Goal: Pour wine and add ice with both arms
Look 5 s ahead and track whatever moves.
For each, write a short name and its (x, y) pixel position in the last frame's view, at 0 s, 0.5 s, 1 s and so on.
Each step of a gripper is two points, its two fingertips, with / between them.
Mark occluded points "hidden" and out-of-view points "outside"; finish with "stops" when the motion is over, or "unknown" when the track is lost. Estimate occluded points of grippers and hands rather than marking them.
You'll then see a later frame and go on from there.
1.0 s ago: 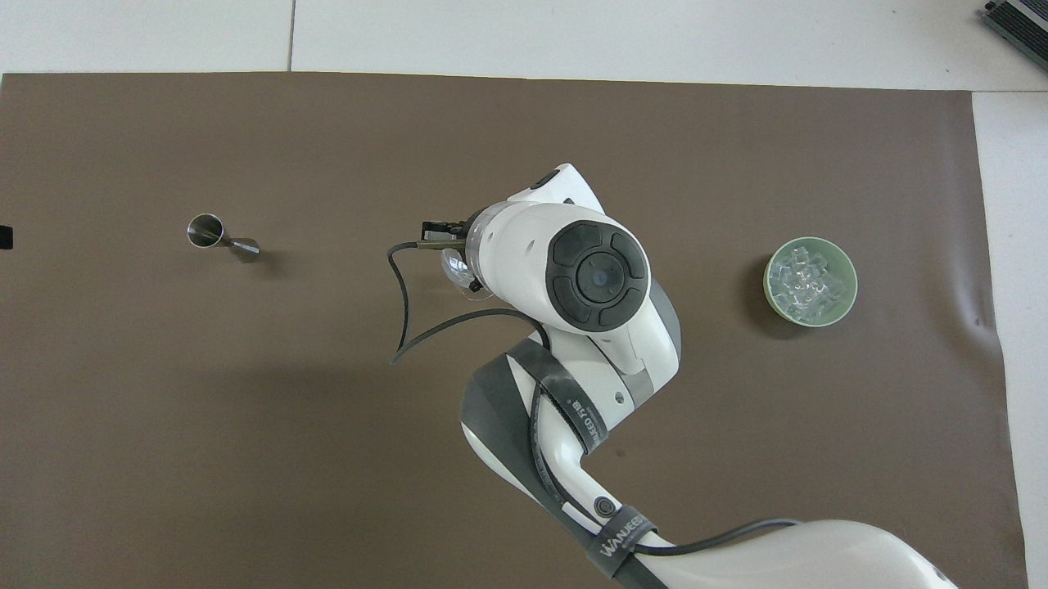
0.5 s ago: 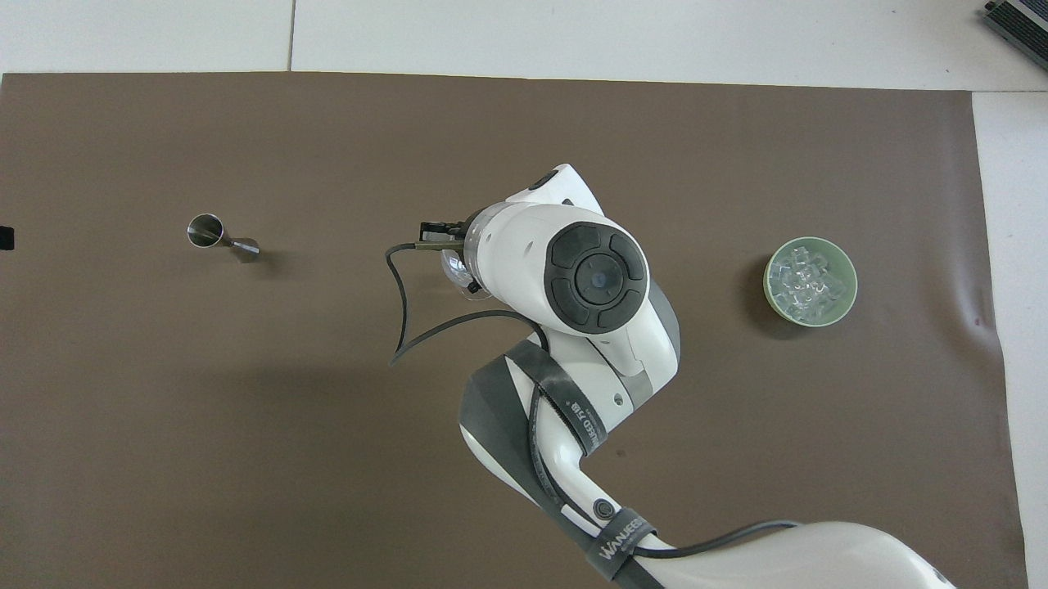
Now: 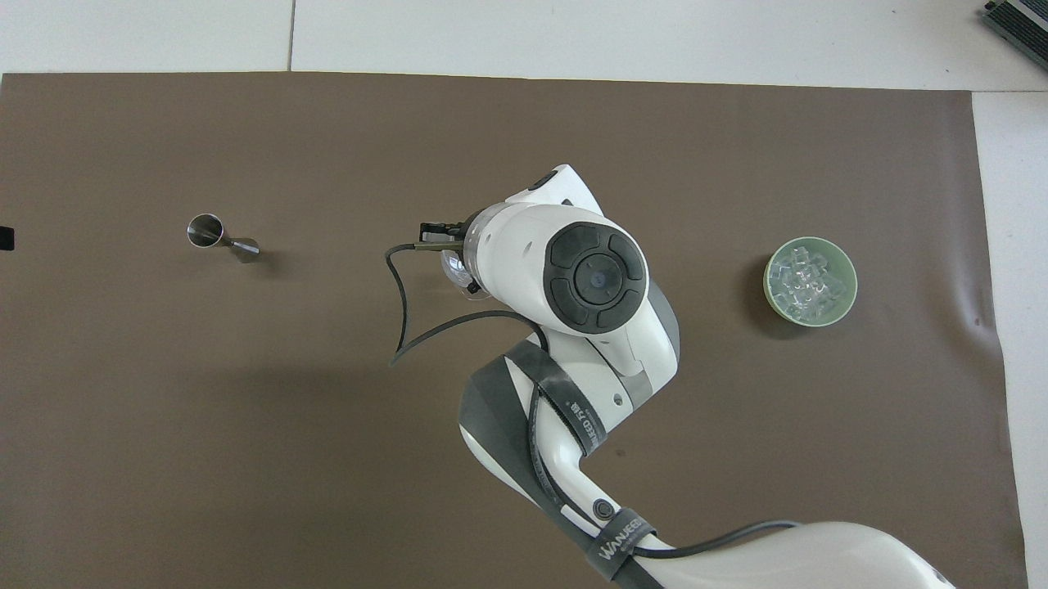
robot's right gripper: (474, 232)/(451, 230) (474, 233)/(451, 231) (475, 233)/(451, 231) (476, 234)/(450, 231) (486, 223)/(459, 220) (561, 186)/(529, 185) (721, 189)/(675, 191) (889, 182)/(824, 185) (951, 190)/(867, 191) (961, 225)/(876, 224) (986, 260)/(898, 258)

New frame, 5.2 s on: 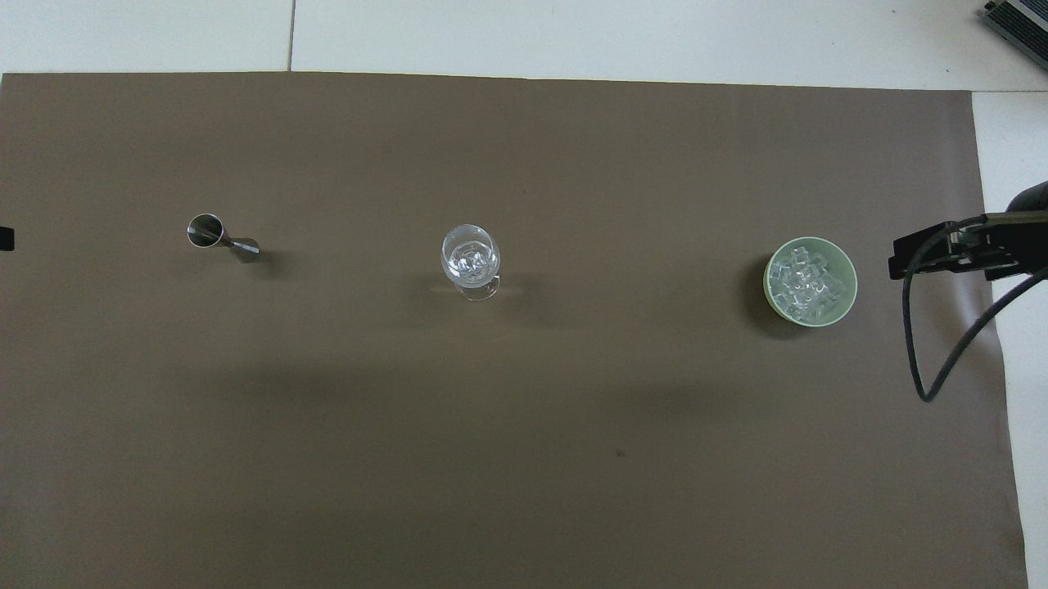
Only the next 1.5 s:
robot's right gripper: (981, 268)/(892, 267) (982, 269)/(893, 268) (1010, 269)/(918, 266) (1024, 272)/(932, 267)

